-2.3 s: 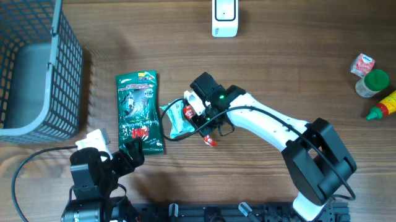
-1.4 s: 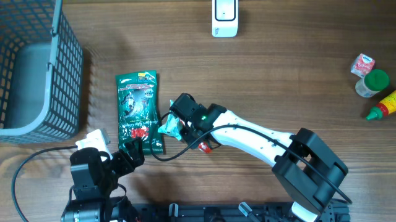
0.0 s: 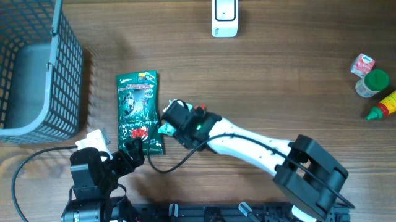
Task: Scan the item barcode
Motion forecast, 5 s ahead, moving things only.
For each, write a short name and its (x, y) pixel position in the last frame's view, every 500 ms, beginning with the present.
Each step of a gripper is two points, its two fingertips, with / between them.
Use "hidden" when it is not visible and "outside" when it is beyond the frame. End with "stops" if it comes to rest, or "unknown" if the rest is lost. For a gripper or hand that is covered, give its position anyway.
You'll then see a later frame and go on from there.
red stick sachet: (199, 128) (201, 128) (200, 142) (189, 149) (182, 143) (194, 134) (192, 126) (185, 135) (183, 145) (186, 140) (191, 134)
robot's right gripper: (184, 133)/(199, 117) (193, 132)/(210, 122) (206, 141)/(206, 141) (184, 149)/(184, 149) (179, 143)/(179, 143) (194, 136)/(195, 136) (194, 125)/(194, 125) (180, 138)/(180, 137) (179, 145)/(179, 145) (182, 138)/(182, 137) (186, 119)/(186, 118)

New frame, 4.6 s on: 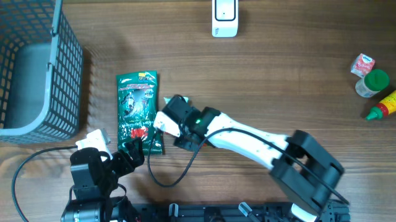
red stick sachet: (187, 139) (192, 133) (197, 128) (200, 125) hidden hidden hidden hidden hidden (205, 126) hidden
robot's right gripper: (179, 133)/(179, 133) (188, 120)/(188, 119) (192, 122)/(199, 108) (187, 119)/(209, 98) (189, 121)/(216, 109) (198, 123)/(219, 113) (204, 133)/(214, 128) (205, 152)/(216, 144) (203, 153)/(213, 149) (194, 150)/(218, 146) (199, 147)/(217, 146)

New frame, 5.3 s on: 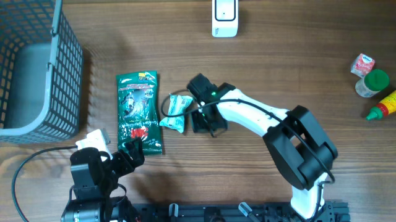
red stick sachet: hidden (191, 101) (190, 99) (191, 99) (192, 101) (182, 108) (178, 112) (183, 111) (191, 98) (203, 67) (215, 36)
small light teal packet: (176, 113) (176, 113) (176, 113) (176, 113) (176, 113) (166, 121) (159, 126) stops
robot's right gripper: (201, 129)/(201, 129) (205, 120)/(222, 116) (195, 107)/(215, 101) (189, 108)/(208, 100) (193, 105)/(197, 103) (188, 120)/(188, 120) (172, 120)/(172, 120) (184, 111)/(184, 112) (183, 102)/(183, 102) (201, 78)/(202, 78) (222, 36)/(222, 36)

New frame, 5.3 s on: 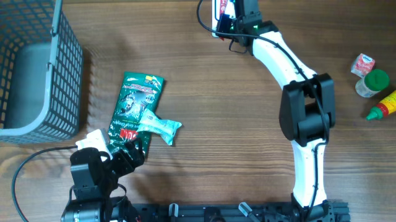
red stick sachet: (223, 17) (289, 37) (354, 57) (368, 60) stops
small light teal packet: (159, 126) (159, 126) (159, 126) (159, 126) (159, 126) (159, 126) (159, 126) (162, 125) (171, 115) (193, 101) (214, 92)
robot's right gripper: (220, 25)/(220, 25) (238, 38)/(239, 39) (356, 44)/(357, 44) (342, 47)/(368, 61) (231, 48)/(258, 50) (172, 131)/(195, 118) (143, 125)/(171, 129) (157, 130)/(181, 139) (172, 127)/(173, 128) (199, 116)/(200, 116) (218, 98)/(219, 98)

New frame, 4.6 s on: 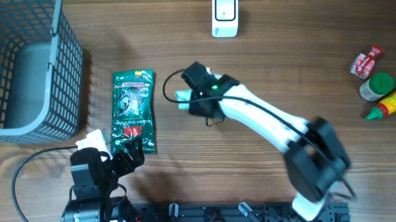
small light teal packet: (197, 99) (218, 90) (235, 98) (233, 69) (217, 40) (245, 5) (234, 2) (260, 7) (325, 25) hidden (361, 38)
robot's right gripper: (201, 107)/(202, 107) (226, 101)/(227, 101) (240, 120)/(241, 120) (241, 88)/(242, 88) (226, 40)/(228, 40) (256, 7)/(257, 7) outside (266, 6)/(267, 6) (344, 36)/(345, 36) (341, 36)/(373, 42) (233, 30)/(259, 31)

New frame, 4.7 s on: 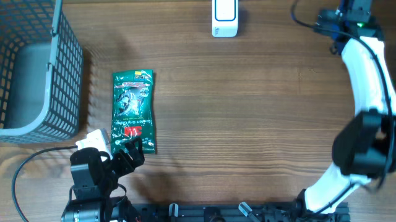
green 3M glove package: (133, 112) (133, 112) (133, 112) (131, 113) (160, 108) (190, 100) (203, 93) (203, 93) (202, 91) (192, 102) (177, 97)
robot's right gripper: (319, 15)/(354, 19) (188, 58)/(212, 56) (142, 111)/(166, 102) (141, 108)/(151, 104) (158, 107)/(159, 107) (216, 87)/(228, 84) (183, 64)/(210, 62) (178, 93)/(205, 91) (197, 96)/(201, 96) (191, 110)/(192, 109) (179, 103)/(179, 103)

